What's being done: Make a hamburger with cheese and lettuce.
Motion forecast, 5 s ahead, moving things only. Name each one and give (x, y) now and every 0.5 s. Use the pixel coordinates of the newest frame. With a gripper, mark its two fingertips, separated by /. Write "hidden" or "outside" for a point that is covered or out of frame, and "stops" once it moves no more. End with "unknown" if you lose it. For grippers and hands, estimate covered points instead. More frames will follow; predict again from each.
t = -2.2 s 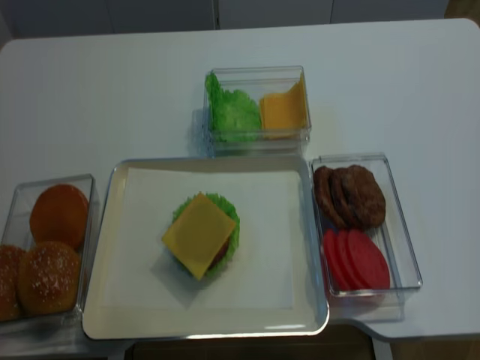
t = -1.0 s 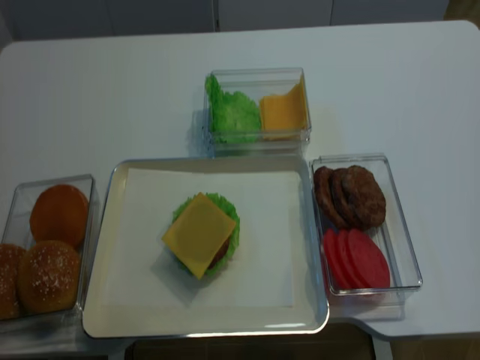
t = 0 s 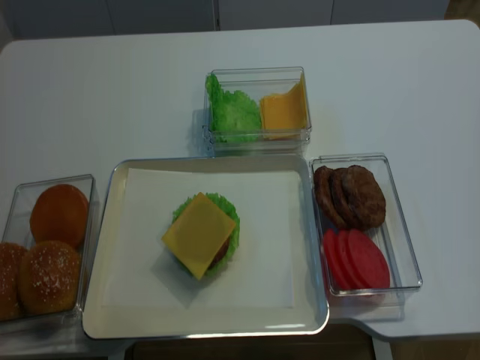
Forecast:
sesame top bun: (1, 281) (1, 280) (1, 278) (2, 276) (2, 277) (2, 278) (2, 277) (2, 274) (0, 264) (0, 249) (4, 230)

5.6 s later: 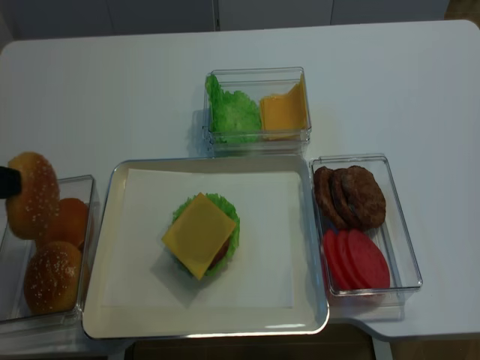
sesame top bun: (32, 196) (77, 160) (117, 160) (151, 167) (171, 183) (179, 190) (202, 207) (203, 202) (204, 206) (203, 199) (203, 198)
black gripper: (19, 182)/(15, 192) (62, 148)/(57, 158) (101, 147)/(96, 158) (134, 154)/(129, 164) (153, 169)/(149, 181) (160, 177)/(156, 189) (183, 191)/(179, 202) (185, 186)/(181, 198) (186, 190)/(181, 202) (185, 183)/(180, 195) (184, 181)/(180, 193)

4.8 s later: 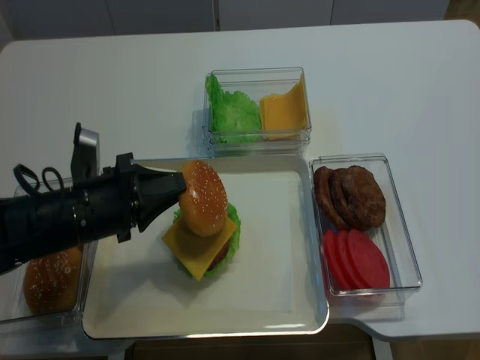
sesame top bun: (203, 198) (203, 197) (209, 214) (210, 209) (210, 209) (209, 204) (204, 206) (202, 206) (204, 210) stops
black gripper: (185, 182)/(180, 194) (184, 180)/(180, 192) (192, 196)/(187, 209) (193, 191)/(187, 203) (193, 193)/(187, 205) (191, 188)/(186, 200) (187, 189)/(182, 201) (185, 189)/(180, 201) (186, 193)/(181, 206) stops

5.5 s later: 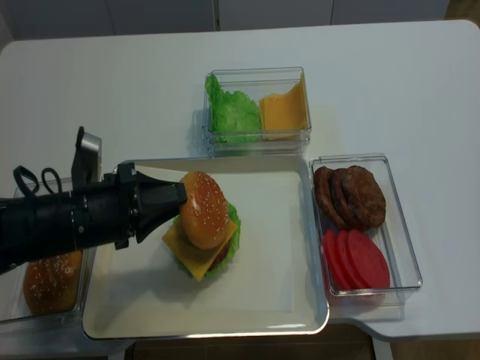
sesame top bun: (204, 210) (202, 213) (200, 216) (199, 219) stops
black gripper: (185, 193)/(181, 205) (186, 200)/(180, 214) (187, 209)/(180, 224) (188, 218)/(180, 233) (188, 220)/(180, 236) (188, 221)/(180, 236) (188, 221)/(180, 236) (187, 221)/(179, 236) (187, 221)/(179, 237) stops

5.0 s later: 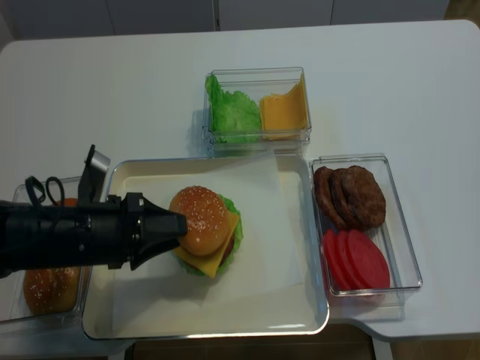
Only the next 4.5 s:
sesame top bun: (199, 220) (199, 223) (200, 225) (200, 228) (199, 230) stops
black gripper: (186, 225)/(179, 240) (189, 224)/(179, 245) (191, 228)/(179, 250) (190, 232)/(178, 255) (190, 240)/(177, 261) (189, 247)/(176, 268) (187, 252)/(174, 271) (177, 245)/(167, 262) (170, 237)/(163, 250) (169, 236)/(164, 247)

